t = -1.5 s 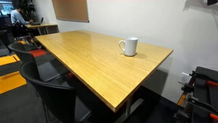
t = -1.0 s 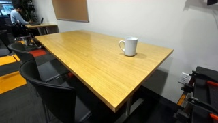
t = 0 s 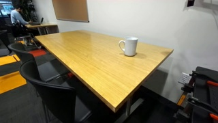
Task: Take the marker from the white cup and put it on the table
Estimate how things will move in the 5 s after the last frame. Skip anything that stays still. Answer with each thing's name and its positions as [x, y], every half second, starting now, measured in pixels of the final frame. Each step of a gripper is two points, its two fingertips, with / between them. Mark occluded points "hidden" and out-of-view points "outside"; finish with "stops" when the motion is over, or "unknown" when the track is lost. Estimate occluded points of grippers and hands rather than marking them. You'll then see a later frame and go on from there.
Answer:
gripper: outside/[190, 6] outside/[180, 5] [162, 2]/[169, 8] [149, 13]/[158, 18] [144, 20]/[154, 24] [142, 20]/[151, 25] [139, 24]/[148, 29] [138, 25]/[146, 29] [134, 29]/[141, 32] [132, 33]/[137, 35] [131, 36]/[136, 38]

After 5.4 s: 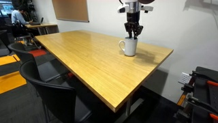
white marker with dark cap: hidden hidden hidden hidden hidden [131, 38] [129, 31] [124, 32] [120, 38] [122, 46] [125, 48]
gripper: [131, 38]/[135, 40] [130, 39]/[134, 41] [131, 39]/[135, 41] [132, 40]/[134, 41] [132, 40]/[134, 40] [133, 32]/[135, 32] [132, 19]/[134, 20] [126, 20]/[129, 20] [122, 29]/[125, 30] [122, 37]/[125, 37] [123, 40]/[127, 39]

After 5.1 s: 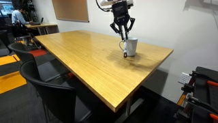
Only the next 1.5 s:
white marker with dark cap: [125, 48] [122, 58] [122, 61] [123, 61]
gripper: [123, 40]/[127, 39] [120, 40]/[131, 38] [120, 28]/[134, 26] [122, 17]/[135, 16]

